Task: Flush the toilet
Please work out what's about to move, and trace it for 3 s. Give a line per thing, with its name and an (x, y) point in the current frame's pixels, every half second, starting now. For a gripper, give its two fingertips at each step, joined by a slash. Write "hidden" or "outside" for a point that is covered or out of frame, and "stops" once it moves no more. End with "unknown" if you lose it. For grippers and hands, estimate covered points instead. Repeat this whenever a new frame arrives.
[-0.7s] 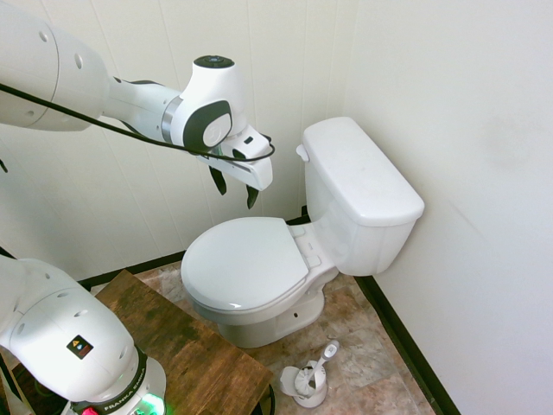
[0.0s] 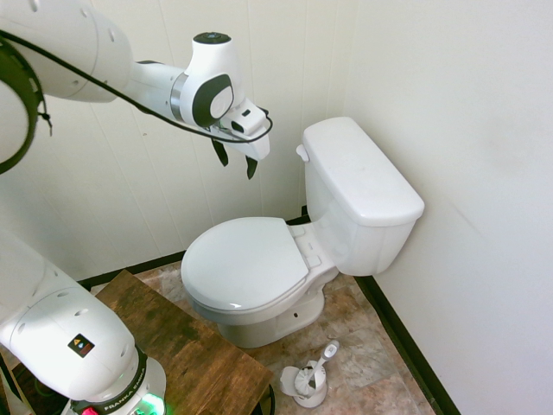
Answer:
white robot gripper with black fingers: (226, 166)/(250, 179) (247, 145)/(266, 157) (268, 140)/(280, 148) (289, 137)/(294, 141) (293, 139)/(297, 142) (295, 142)/(299, 144) (298, 144)/(301, 146)

